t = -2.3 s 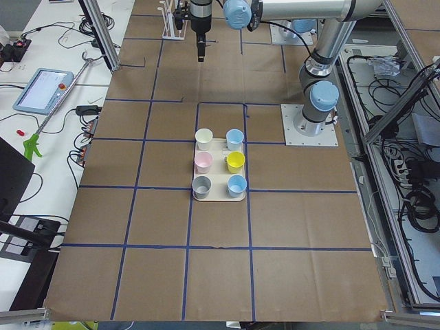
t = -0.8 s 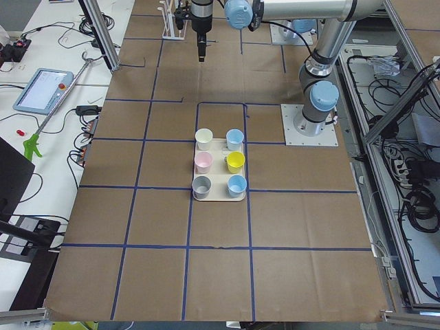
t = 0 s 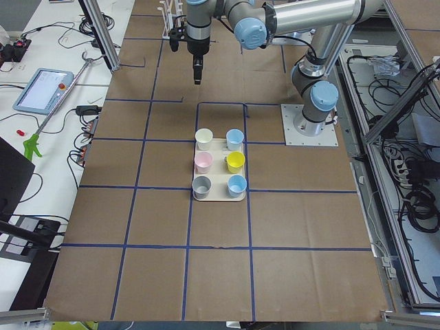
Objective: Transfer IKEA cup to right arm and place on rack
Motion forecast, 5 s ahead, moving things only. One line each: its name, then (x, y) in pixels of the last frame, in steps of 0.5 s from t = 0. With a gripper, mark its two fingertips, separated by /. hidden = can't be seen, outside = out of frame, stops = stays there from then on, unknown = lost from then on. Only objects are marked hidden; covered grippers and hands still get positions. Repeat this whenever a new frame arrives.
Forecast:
cream plastic cup: (203, 139) (203, 139) (203, 139) (203, 139) (203, 139) (203, 139) (203, 139) (202, 138) (200, 137) (191, 119) (176, 96)
robot's left gripper: (198, 83)/(198, 68) (205, 108)/(206, 91) (205, 122)/(205, 105) (203, 130)/(204, 114) (200, 134)/(202, 118) (202, 138)/(202, 122) (205, 138)/(205, 124) (208, 136)/(208, 132) (203, 132)/(203, 132) (192, 113)/(192, 113) (180, 92)/(180, 91)
robot's right gripper: outside outside outside outside outside outside outside outside (201, 1)/outside (190, 3)/(195, 2) (186, 4)/(193, 8)

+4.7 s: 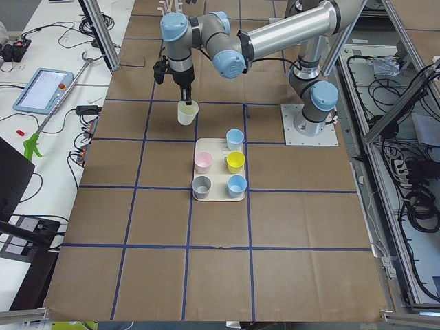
cream plastic cup: (188, 112) (170, 88) (159, 66) (166, 47) (173, 33) (181, 31) (189, 29) stops
robot's left gripper: (189, 105)/(190, 104) (173, 84)/(173, 84) (162, 58)/(162, 58) (173, 39)/(173, 38) (184, 32)/(184, 32) (195, 31)/(196, 31) (198, 29)/(198, 29) stops
robot's right gripper: (188, 4)/(194, 4) (187, 2)/(193, 8) outside/(199, 13) (191, 3)/(200, 18) (186, 6)/(195, 21) (187, 9)/(197, 24) (186, 9)/(196, 24) (185, 12)/(195, 27) (182, 14)/(193, 29) (181, 19)/(192, 33) (181, 20)/(191, 33)

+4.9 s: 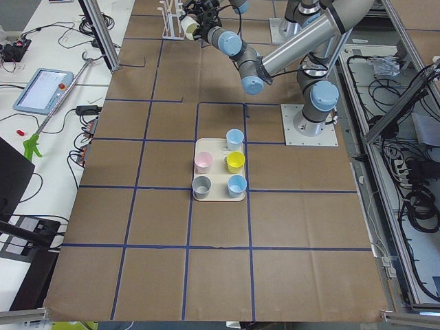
cream plastic cup: (190, 28) (191, 28) (192, 28) (189, 25) (186, 23) (181, 18) (172, 4) hidden hidden hidden hidden
robot's left gripper: (199, 28)/(199, 27) (199, 27)/(199, 27) (198, 27)/(199, 27) (192, 30)/(207, 23) (186, 37)/(202, 27) (176, 61)/(189, 48) (174, 79)/(179, 63) (185, 67)/(186, 53) (207, 56)/(206, 42) (218, 59)/(217, 45) (229, 85)/(229, 69)
robot's right gripper: (181, 20)/(191, 33) (181, 23)/(189, 33) (182, 23)/(189, 33) (181, 23)/(189, 33) (181, 22)/(189, 32) (172, 12)/(179, 22) outside/(169, 2) outside outside outside outside

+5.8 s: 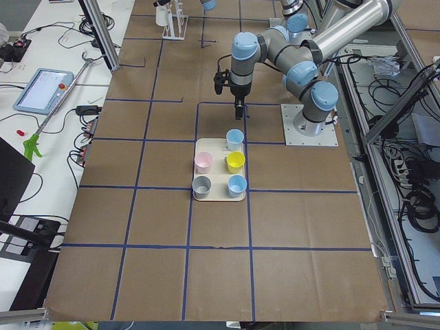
light blue plastic cup: (234, 140) (234, 140) (234, 140) (233, 140) (230, 140) (227, 140) (207, 126) (176, 99) (157, 72) (164, 57) (172, 42)
robot's left gripper: (238, 119)/(238, 102) (233, 132)/(233, 116) (235, 137)/(235, 122) (236, 139)/(236, 124) (236, 136)/(236, 130) (230, 134)/(230, 133) (212, 118)/(212, 117) (178, 94)/(178, 93) (153, 58)/(153, 57) (157, 39)/(157, 39) (175, 35)/(176, 35)
robot's right gripper: (154, 4)/outside outside outside outside outside outside/(182, 3) outside/(184, 7) outside/(183, 6) outside/(183, 4) outside/(185, 8) outside/(186, 12)

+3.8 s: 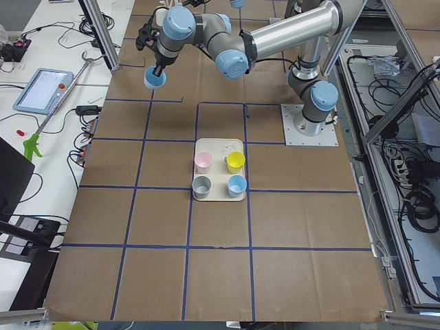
light blue plastic cup: (155, 78) (162, 63) (169, 48) (176, 33) (181, 27) (183, 25) stops
robot's left gripper: (159, 71)/(159, 70) (152, 43)/(153, 43) (168, 37)/(169, 37) (185, 30)/(185, 30) (189, 27)/(190, 27) (192, 24)/(193, 24) stops
robot's right gripper: outside/(183, 4) outside/(184, 6) outside/(186, 11) outside/(189, 18) (182, 4)/(193, 21) (184, 6)/(196, 23) (180, 7)/(192, 24) (177, 12)/(189, 28) (176, 14)/(188, 30) (176, 16)/(188, 31) (176, 18)/(188, 32)

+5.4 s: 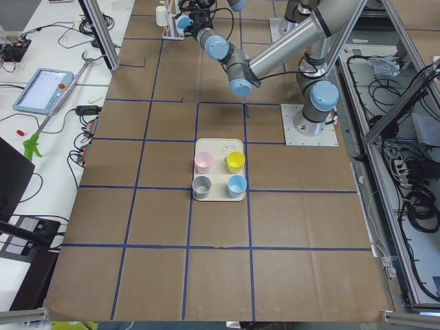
light blue plastic cup: (184, 25) (185, 24) (185, 24) (180, 17) (173, 9) (170, 5) hidden hidden hidden hidden hidden
robot's left gripper: (192, 24)/(193, 24) (190, 25)/(193, 24) (186, 26)/(198, 22) (175, 37)/(192, 29) (164, 62)/(177, 48) (158, 77)/(162, 59) (178, 70)/(178, 55) (198, 62)/(196, 48) (202, 63)/(200, 49) stops
robot's right gripper: (176, 19)/(186, 31) (177, 20)/(186, 31) (177, 19)/(186, 30) (176, 19)/(185, 30) (168, 7)/(176, 18) outside outside outside outside outside outside

